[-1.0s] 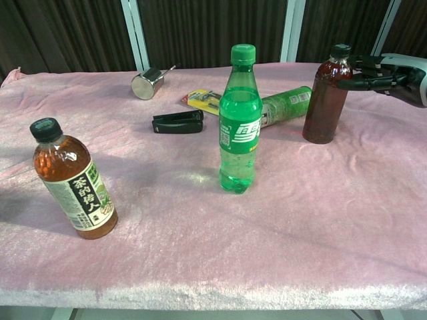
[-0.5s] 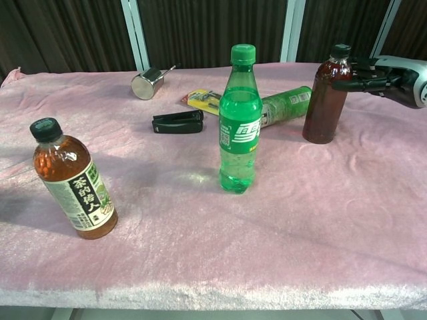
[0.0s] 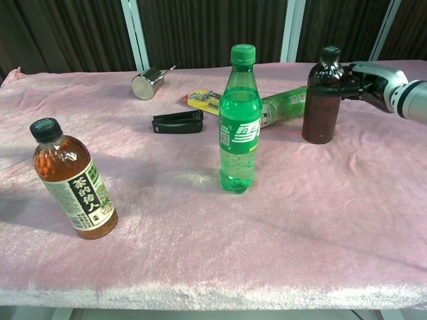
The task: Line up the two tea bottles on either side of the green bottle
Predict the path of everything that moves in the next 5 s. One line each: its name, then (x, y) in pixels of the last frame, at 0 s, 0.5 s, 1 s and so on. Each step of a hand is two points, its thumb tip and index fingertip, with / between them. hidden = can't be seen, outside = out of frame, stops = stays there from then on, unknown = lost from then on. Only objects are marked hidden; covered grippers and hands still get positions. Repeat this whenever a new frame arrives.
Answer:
unlabeled dark tea bottle: (324, 99) (322, 99) (305, 107) (298, 127) (297, 134) (294, 140) stops
labeled amber tea bottle: (74, 181) (74, 181) (74, 181) (74, 181) (74, 181) (74, 181) (74, 181) (74, 181) (74, 181) (76, 181) (81, 160)
left robot hand: outside outside outside outside outside outside outside outside (77, 187)/(89, 121) (86, 188)/(96, 133) (97, 165)/(103, 134)
right robot hand: (310, 90)/(315, 72) (306, 82)/(316, 70) (287, 91)/(292, 78) (276, 119)/(279, 101) (276, 126)/(278, 107) (280, 134)/(271, 92) (313, 137)/(300, 60) outside outside outside outside

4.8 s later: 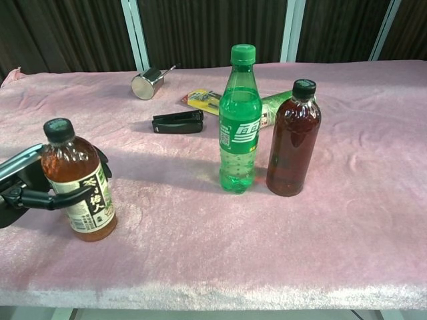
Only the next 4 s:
labeled amber tea bottle: (79, 182) (85, 117) (128, 128) (164, 138) (170, 144) (168, 145) (154, 144) stops
left robot hand: (93, 189)/(102, 154) (103, 119)/(103, 93) (146, 130)/(145, 105) (183, 141)/(179, 116) (189, 147)/(185, 122) (186, 149)/(183, 117) (169, 143)/(167, 95) (123, 127)/(120, 67) outside

